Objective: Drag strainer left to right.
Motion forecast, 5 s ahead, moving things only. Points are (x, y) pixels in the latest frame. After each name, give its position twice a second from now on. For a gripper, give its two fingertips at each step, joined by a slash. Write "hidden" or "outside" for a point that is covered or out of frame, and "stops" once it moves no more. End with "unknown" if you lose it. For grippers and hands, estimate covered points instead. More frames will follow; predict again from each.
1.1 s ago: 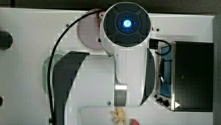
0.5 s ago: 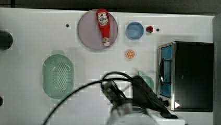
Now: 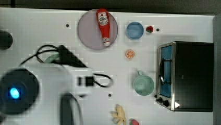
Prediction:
green oval strainer: (58, 76) (58, 76) (58, 76) (58, 76) (58, 76) (58, 76) (62, 76) (73, 76) (85, 76) (97, 76) (107, 76)
robot gripper: (52, 79)/(63, 93) (31, 73)/(39, 87) (33, 69)/(38, 82) (49, 66)/(51, 79) (60, 63)/(60, 75) (64, 64)/(64, 76) (68, 64)/(68, 75) (80, 64)/(80, 75) (92, 65)/(92, 76) (104, 64)/(104, 75) (114, 64)/(114, 75)

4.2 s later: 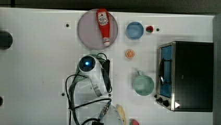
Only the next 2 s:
green oval strainer: (91, 76) (102, 76) (112, 76) (118, 76) (118, 76)
robot gripper: (98, 65)/(98, 76) (109, 64)/(109, 75) (119, 64)/(119, 75) (124, 64)/(125, 75) (122, 64)/(124, 75)

